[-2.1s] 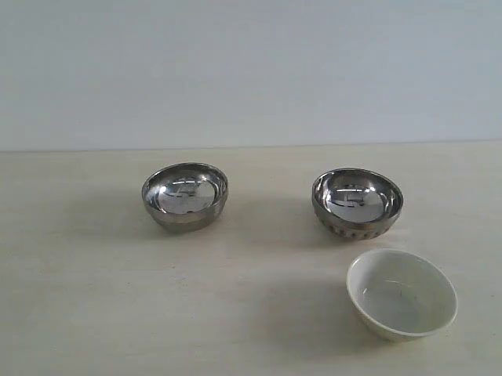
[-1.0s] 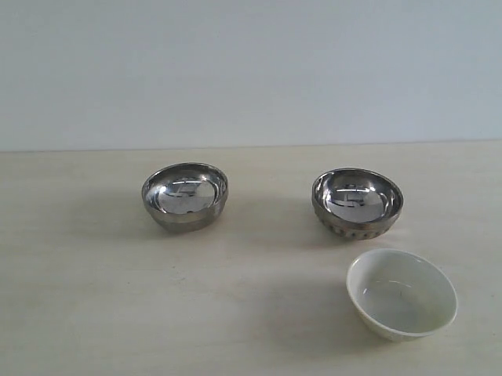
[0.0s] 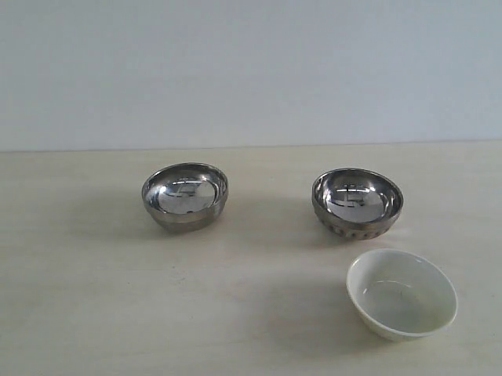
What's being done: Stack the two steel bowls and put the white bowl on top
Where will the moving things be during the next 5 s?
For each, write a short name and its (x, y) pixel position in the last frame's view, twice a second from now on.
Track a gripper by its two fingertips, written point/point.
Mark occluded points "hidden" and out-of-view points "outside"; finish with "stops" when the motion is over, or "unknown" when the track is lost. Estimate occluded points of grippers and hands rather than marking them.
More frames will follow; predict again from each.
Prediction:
smooth steel bowl: (185, 197) (185, 197) (185, 197) (185, 197) (185, 197) (185, 197) (186, 198) (186, 199) (187, 200) (216, 246) (239, 285)
robot's right gripper: outside outside (289, 84)/(370, 96) (194, 132)/(264, 144) (187, 176)/(249, 187) (175, 194)/(234, 203) (182, 199)/(230, 208) (206, 205)/(210, 206) (222, 187)/(222, 187) (262, 232)/(263, 232) (288, 279)/(288, 279)

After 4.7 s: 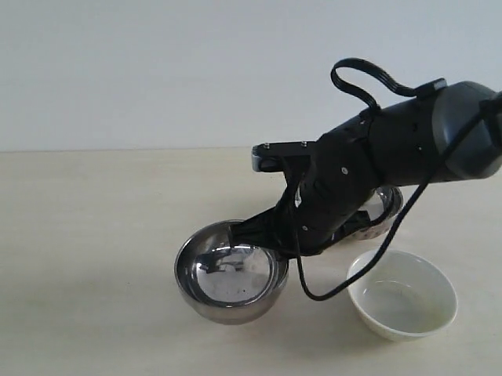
smooth steel bowl: (231, 272) (244, 293) (252, 304) (259, 313) stops
dimpled steel bowl: (358, 203) (358, 203) (358, 203) (358, 203) (358, 203) (358, 203) (358, 203) (356, 203) (346, 201) (308, 196) (268, 220)
robot's right gripper: (276, 253)/(276, 253) (289, 280)/(289, 280) (306, 289)/(306, 288) (291, 299)/(317, 294) (279, 214)/(350, 197) (303, 204)/(376, 188) (361, 171)/(431, 178) (344, 194)/(400, 209) (363, 206)/(371, 208) (344, 177)/(351, 180) (290, 231)/(299, 232)

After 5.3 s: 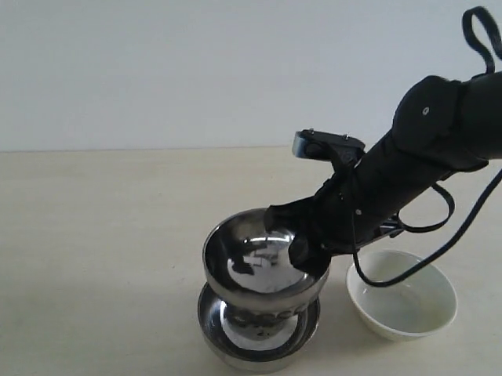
smooth steel bowl: (259, 313) (259, 313) (265, 308) (270, 304) stops
dimpled steel bowl: (266, 264) (261, 282) (265, 286) (267, 290) stops
white bowl: (402, 295) (402, 295) (402, 295) (402, 295) (402, 295) (402, 295) (402, 295) (402, 295) (402, 295) (398, 289) (375, 253)
robot's right gripper: (290, 256)/(299, 256) (286, 272)/(295, 272) (291, 282)/(300, 281) (274, 274)/(313, 271) (269, 242)/(309, 238) (290, 245)/(291, 245) (380, 254)/(380, 254) (464, 262)/(465, 262) (424, 273)/(477, 271) (428, 304)/(434, 303) (419, 245)/(420, 245)

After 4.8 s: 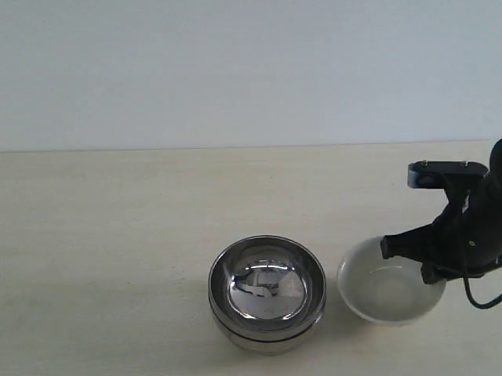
dimpled steel bowl: (267, 291) (267, 291) (267, 291) (267, 293) (267, 293) (266, 293) (261, 293) stops
white bowl: (391, 280) (351, 212) (271, 273) (260, 260) (261, 273) (261, 279) (255, 279) (253, 282) (257, 288) stops
robot's right gripper: (427, 282)/(427, 282) (387, 212)/(388, 212) (306, 261)/(306, 261) (289, 250)/(290, 250) (292, 262)/(293, 262) (291, 263)/(294, 263) (247, 232)/(284, 234) (252, 231)/(289, 230) (237, 259)/(237, 259) (216, 290)/(216, 290) (222, 297)/(222, 297)

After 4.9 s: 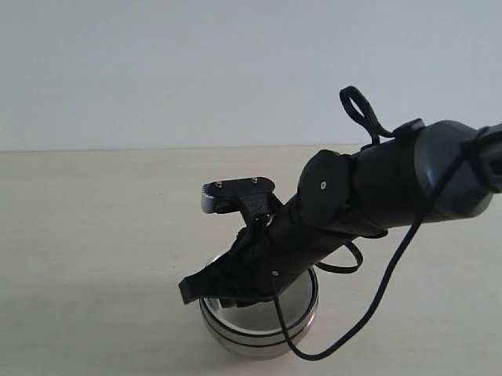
robot's right gripper: (219, 300)/(219, 300) (239, 299)/(240, 299) (240, 293)/(240, 293) (197, 243)/(197, 243) (188, 276)/(188, 276) (179, 235)/(179, 235) (240, 170)/(240, 170) (379, 131)/(380, 131) outside stops

